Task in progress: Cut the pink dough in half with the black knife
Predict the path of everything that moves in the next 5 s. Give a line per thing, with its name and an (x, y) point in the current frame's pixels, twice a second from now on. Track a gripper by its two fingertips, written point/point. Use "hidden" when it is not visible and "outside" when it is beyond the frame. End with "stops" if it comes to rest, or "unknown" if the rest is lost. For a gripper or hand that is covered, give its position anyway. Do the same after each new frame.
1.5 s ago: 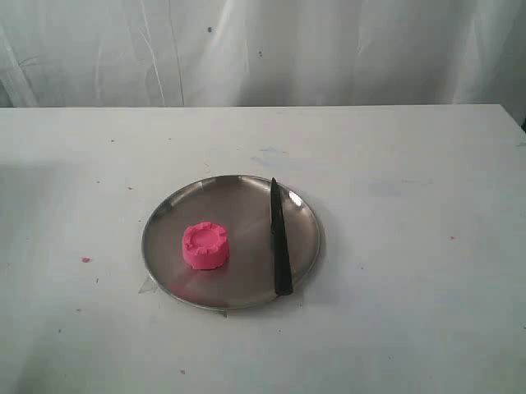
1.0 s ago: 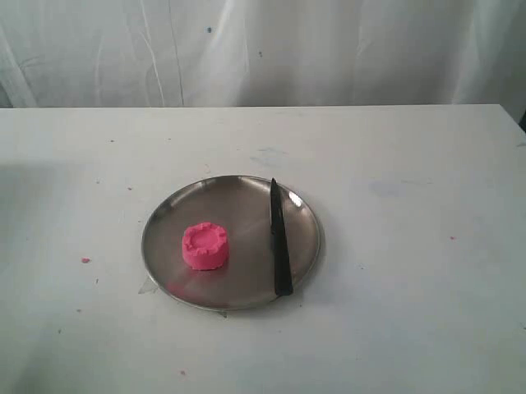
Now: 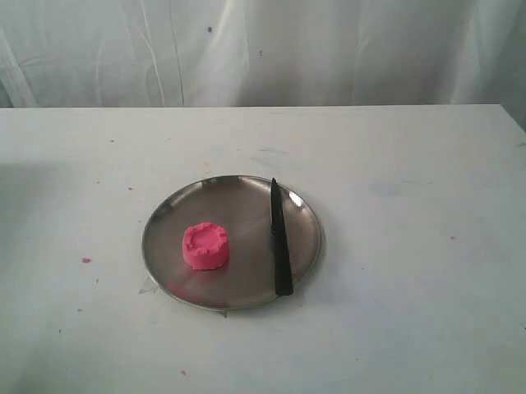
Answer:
black knife: (279, 240) (279, 240) (279, 240) (279, 240) (277, 240) (275, 240) (275, 240) (265, 229) (267, 175) (287, 178) (318, 196)
robot's right gripper: outside (351, 172)/(354, 172) (287, 207)/(311, 213) (275, 234)/(298, 241) (267, 244)/(289, 250) (263, 250)/(286, 254) (258, 257)/(282, 259) (263, 259)/(272, 260) (268, 184)/(277, 183) (294, 204)/(304, 197) (337, 228)/(349, 219)

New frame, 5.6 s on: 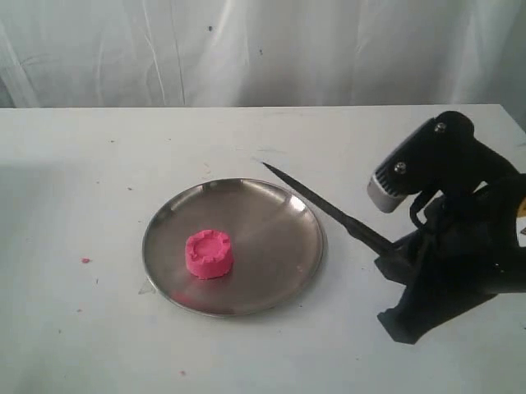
black knife: (353, 227) (339, 236) (251, 230) (216, 211) (193, 199) (204, 195) (223, 193) (242, 197) (245, 205) (250, 214) (254, 234)
robot's right gripper: (385, 269)/(396, 257) (366, 276)/(378, 262) (281, 267)/(292, 251) (235, 240)/(244, 224) (218, 229)/(226, 213) (223, 249)/(226, 231) (225, 233)/(234, 218) (257, 226)/(269, 215) (258, 234)/(270, 225) (257, 240)/(270, 231) (260, 273)/(272, 265)

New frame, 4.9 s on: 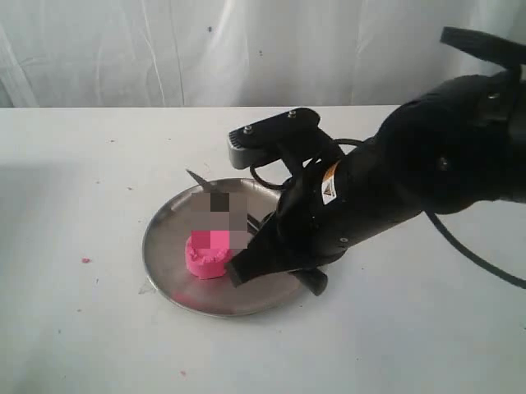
black knife: (258, 229) (238, 253) (216, 205) (217, 208) (217, 203) (215, 174) (213, 160) (216, 149) (218, 139) (220, 142) (223, 144)
robot's left gripper: outside outside outside outside outside (31, 173)/(34, 173) outside (117, 154)/(119, 153) (153, 237)/(156, 236) (165, 232)/(168, 231) (169, 250)/(171, 249)
robot's right gripper: (263, 261)/(276, 253) (241, 276)/(253, 268) (220, 226)/(233, 219) (226, 234)/(239, 227) (227, 236)/(239, 228) (226, 202)/(239, 194) (223, 193)/(236, 185) (223, 187)/(236, 179) (227, 173)/(241, 166) (231, 179)/(245, 171) (233, 177)/(247, 169)

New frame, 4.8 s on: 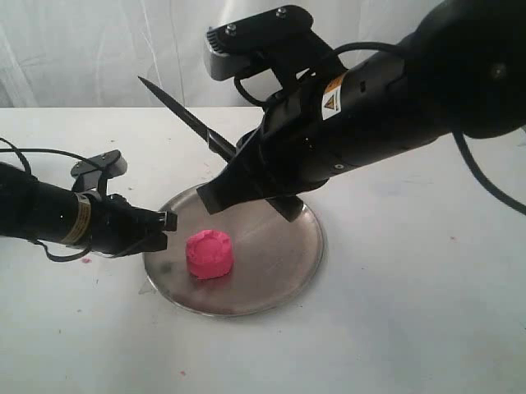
black knife: (222, 148) (224, 140) (224, 137) (223, 135) (222, 133) (222, 130) (221, 127) (220, 125) stops
pink dough: (209, 254) (209, 254) (214, 254) (220, 254) (224, 254) (224, 254) (224, 254) (224, 254) (224, 254) (224, 254) (230, 245)
robot's left gripper: (166, 244)/(168, 244) (175, 250)/(178, 249) (190, 243)/(192, 242) (200, 240)/(202, 240) (182, 229)/(184, 228) (188, 283)/(191, 282) (194, 289)/(196, 289) (198, 286)/(201, 285) (214, 277)/(216, 276) (216, 282)/(219, 282) (219, 253)/(221, 253)
robot's right gripper: (232, 181)/(246, 173) (234, 174)/(248, 167) (233, 173)/(247, 165) (232, 170)/(246, 163) (232, 170)/(246, 163) (232, 166)/(246, 159) (231, 164)/(245, 157) (230, 162)/(245, 155) (229, 159)/(243, 152) stops

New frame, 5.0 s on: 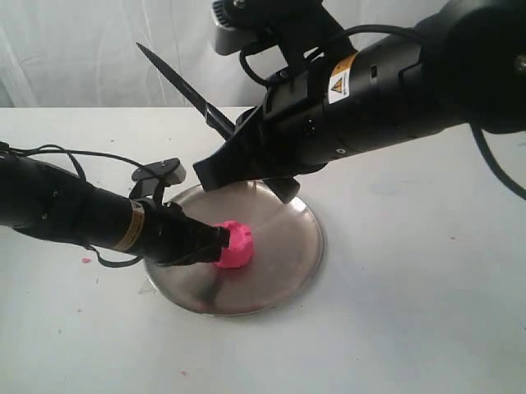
black knife: (219, 122) (220, 124) (261, 209) (255, 245) (256, 247) (263, 248) (263, 250) (260, 257) (258, 261) stops
robot's left gripper: (219, 253)/(221, 253) (212, 191)/(214, 190) (138, 139)/(141, 138) (147, 165)/(150, 164) (159, 183)/(162, 182) (160, 182)/(162, 181) (161, 186)/(163, 185) (179, 192)/(181, 191) (189, 206)/(191, 205) (205, 200)/(207, 199) (219, 208)/(221, 208)
robot's right gripper: (229, 158)/(243, 151) (230, 160)/(245, 153) (269, 234)/(282, 225) (262, 266)/(272, 257) (266, 269)/(276, 259) (270, 267)/(280, 259) (271, 269)/(281, 261) (264, 286)/(275, 279) stops

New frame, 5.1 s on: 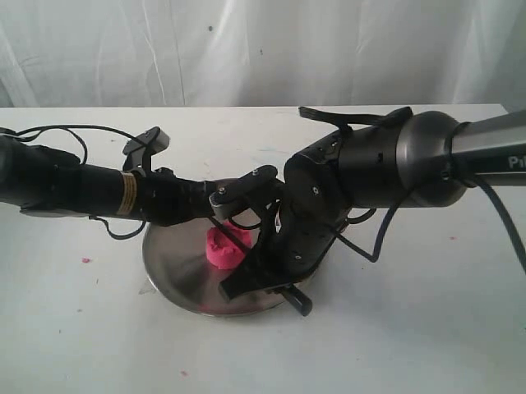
robot's left gripper: (220, 210)/(222, 209) (222, 211)/(224, 211) (221, 212)/(223, 211) (222, 211)/(224, 211) (223, 216)/(225, 215) (224, 217)/(226, 216) (225, 218)/(226, 217) stops
robot's right gripper: (264, 287)/(275, 280) (266, 289)/(277, 282) (266, 289)/(277, 282) (268, 298)/(279, 291) stops

